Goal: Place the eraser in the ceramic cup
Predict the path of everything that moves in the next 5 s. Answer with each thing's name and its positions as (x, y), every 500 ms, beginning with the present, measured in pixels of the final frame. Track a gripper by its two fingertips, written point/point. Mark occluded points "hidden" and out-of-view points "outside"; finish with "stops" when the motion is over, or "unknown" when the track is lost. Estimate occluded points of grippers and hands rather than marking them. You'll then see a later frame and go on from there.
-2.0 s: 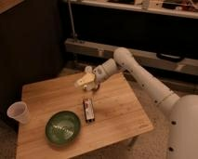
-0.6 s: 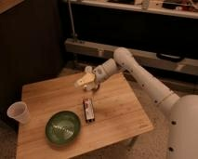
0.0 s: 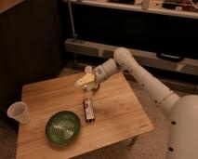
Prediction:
robot's right gripper: (86, 89)/(77, 87) (85, 86)/(73, 88) (89, 82)/(70, 90) (93, 86)/(74, 94) (95, 85)/(76, 93) (96, 90)/(78, 96) (97, 92)/(79, 98) (97, 92)/(79, 98) (93, 97)/(76, 104) (92, 98)/(74, 106) (91, 102)/(76, 108)

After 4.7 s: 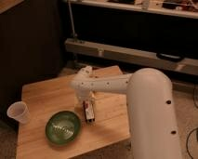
black and white eraser: (89, 110) (89, 110) (89, 111) (89, 108) (85, 99) (75, 93) (59, 91) (48, 87) (48, 87) (47, 87) (26, 84)
robot's right gripper: (92, 99)/(74, 107) (89, 103)/(78, 107) (85, 104)/(83, 105) (84, 101)/(83, 102) (81, 89)/(80, 89) (69, 83)/(68, 83) (51, 79)/(50, 80) (39, 75)/(38, 76) (39, 75)/(38, 76) (37, 75)/(36, 75) (15, 72)/(14, 73)

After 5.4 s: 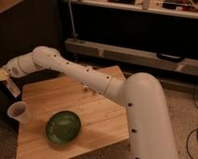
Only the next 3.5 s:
black and white eraser: (9, 87) (9, 91) (10, 96) (10, 101) (11, 104) (12, 106) (13, 108) (14, 109)
robot's right gripper: outside outside outside outside outside outside outside (0, 100)/outside

